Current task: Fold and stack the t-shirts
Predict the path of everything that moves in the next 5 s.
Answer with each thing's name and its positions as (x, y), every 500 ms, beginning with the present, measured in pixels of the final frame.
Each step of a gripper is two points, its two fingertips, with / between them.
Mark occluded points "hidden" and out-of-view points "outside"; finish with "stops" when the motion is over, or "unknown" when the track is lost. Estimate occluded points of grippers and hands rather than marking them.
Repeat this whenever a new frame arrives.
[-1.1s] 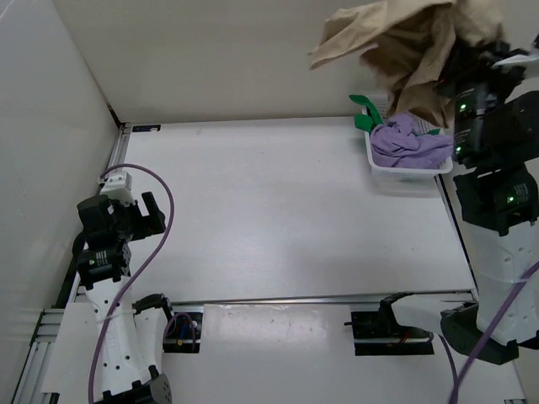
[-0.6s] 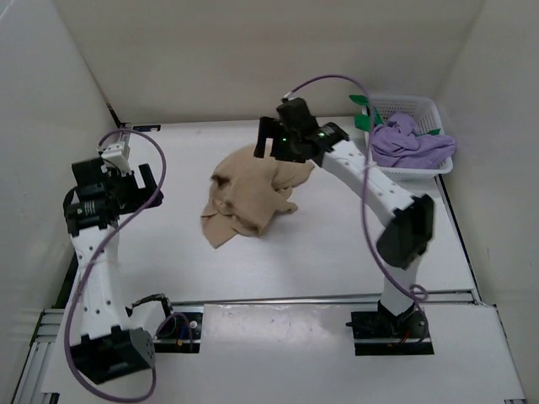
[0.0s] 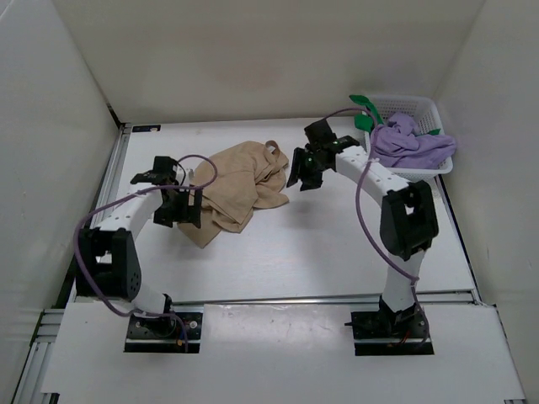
tan t-shirt: (236, 187) (237, 187) (242, 186) (257, 195) (267, 212) (259, 206) (256, 205) (256, 203) (264, 183) (276, 156) (262, 192)
robot's left gripper: (173, 226)/(201, 226) (184, 240)/(204, 243) (193, 236)/(194, 237) (147, 171)/(149, 171) (148, 183)/(149, 183) (196, 188)/(224, 198) (230, 245)/(250, 264) (233, 256)/(234, 257) (176, 104)/(178, 104) (159, 142)/(161, 142) (165, 249)/(167, 249)
robot's right gripper: (288, 185)/(300, 188) (276, 197)/(291, 200) (289, 196)/(289, 196) (370, 118)/(370, 118) (373, 121)/(373, 121) (318, 181)/(318, 181) (326, 185)/(326, 185) (339, 182)/(339, 182) (377, 73)/(377, 73) (372, 145)/(372, 145) (342, 245)/(342, 245)

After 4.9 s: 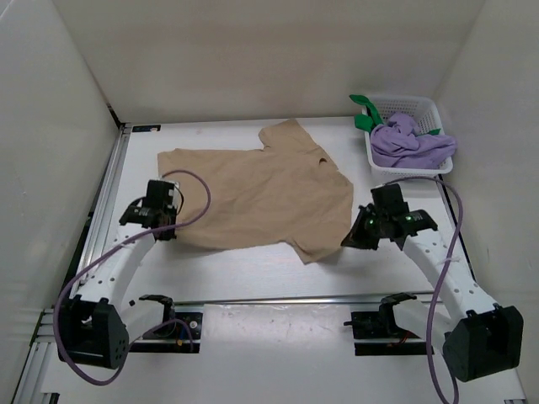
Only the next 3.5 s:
tan t-shirt: (263, 194) (259, 181) (273, 100) (277, 165) (271, 181) (270, 160) (282, 93) (271, 162)
robot's left gripper: (162, 235)/(164, 235) (187, 160)/(189, 161) (160, 77)/(162, 77) (179, 188)/(181, 188) (170, 262)/(172, 262) (165, 97)/(167, 96) (151, 71)/(153, 70) (173, 201)/(175, 201)
robot's right gripper: (343, 242)/(343, 242) (330, 132)/(330, 132) (376, 37)/(376, 37) (341, 197)/(341, 197) (344, 256)/(344, 256) (343, 106)/(343, 106) (381, 36)/(381, 36) (341, 210)/(341, 210)

